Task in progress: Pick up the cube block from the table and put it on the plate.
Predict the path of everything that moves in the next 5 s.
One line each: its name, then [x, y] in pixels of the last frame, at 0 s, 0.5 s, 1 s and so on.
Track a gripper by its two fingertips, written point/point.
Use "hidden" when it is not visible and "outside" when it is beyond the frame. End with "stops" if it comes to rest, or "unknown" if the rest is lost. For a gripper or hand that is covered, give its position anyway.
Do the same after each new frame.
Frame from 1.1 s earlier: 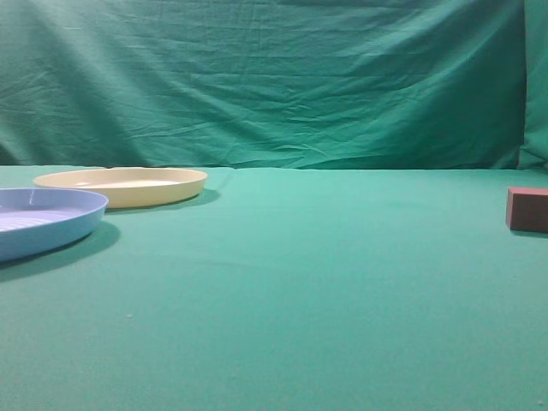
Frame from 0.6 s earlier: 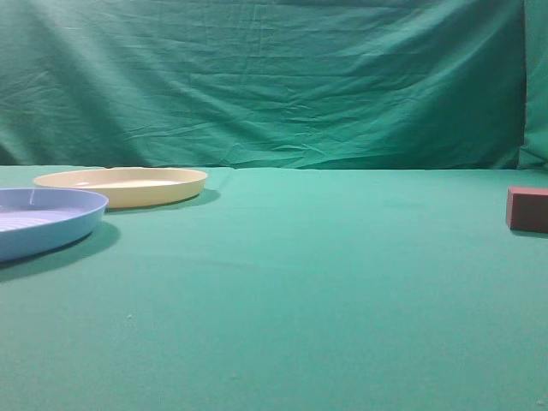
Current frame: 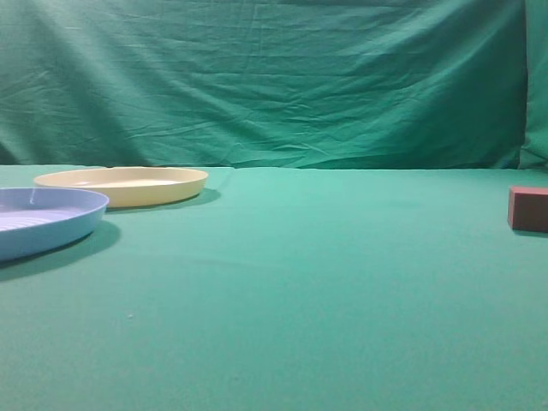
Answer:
reddish-brown cube block: [530, 209] [530, 209] [530, 209] [528, 205] [525, 200] [486, 165] [261, 101] [141, 137] [121, 178] stops
robot's right gripper: outside outside outside [514, 85]/outside [492, 188]/outside [477, 169]/[507, 169] [225, 61]/[250, 65] [115, 159]/[140, 156] [99, 157]/[150, 146] [174, 2]/[178, 4] outside

